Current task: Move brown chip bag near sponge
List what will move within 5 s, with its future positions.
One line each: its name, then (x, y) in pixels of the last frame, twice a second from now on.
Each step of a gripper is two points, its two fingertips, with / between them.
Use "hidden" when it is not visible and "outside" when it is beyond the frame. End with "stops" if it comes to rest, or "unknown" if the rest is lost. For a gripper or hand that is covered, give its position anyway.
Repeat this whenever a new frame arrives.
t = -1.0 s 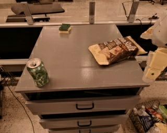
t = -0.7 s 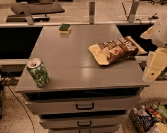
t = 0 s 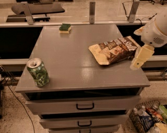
brown chip bag: (116, 50) (116, 50) (116, 50) (116, 47) (118, 44) (120, 37) (116, 37) (104, 32) (96, 25) (91, 21) (90, 22)
robot gripper: (133, 68)/(134, 33) (130, 62)/(134, 31) (126, 58)/(130, 36) (125, 50)/(128, 40) (126, 40)/(128, 35) (128, 31)/(129, 24) (124, 31)/(126, 25) (112, 25)/(113, 19) (102, 17)/(103, 12) (97, 15)/(99, 11) (95, 17)/(97, 13)

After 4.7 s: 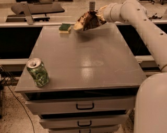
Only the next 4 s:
brown chip bag: (91, 21) (89, 22) (88, 24) (88, 25) stops
robot gripper: (96, 15)/(98, 11) (95, 18)/(96, 14) (94, 20)/(96, 16) (92, 22)/(96, 17) (89, 25)/(97, 16) (89, 31)/(106, 9) (97, 33)/(114, 5) (107, 31)/(123, 3) (118, 30)/(131, 0)

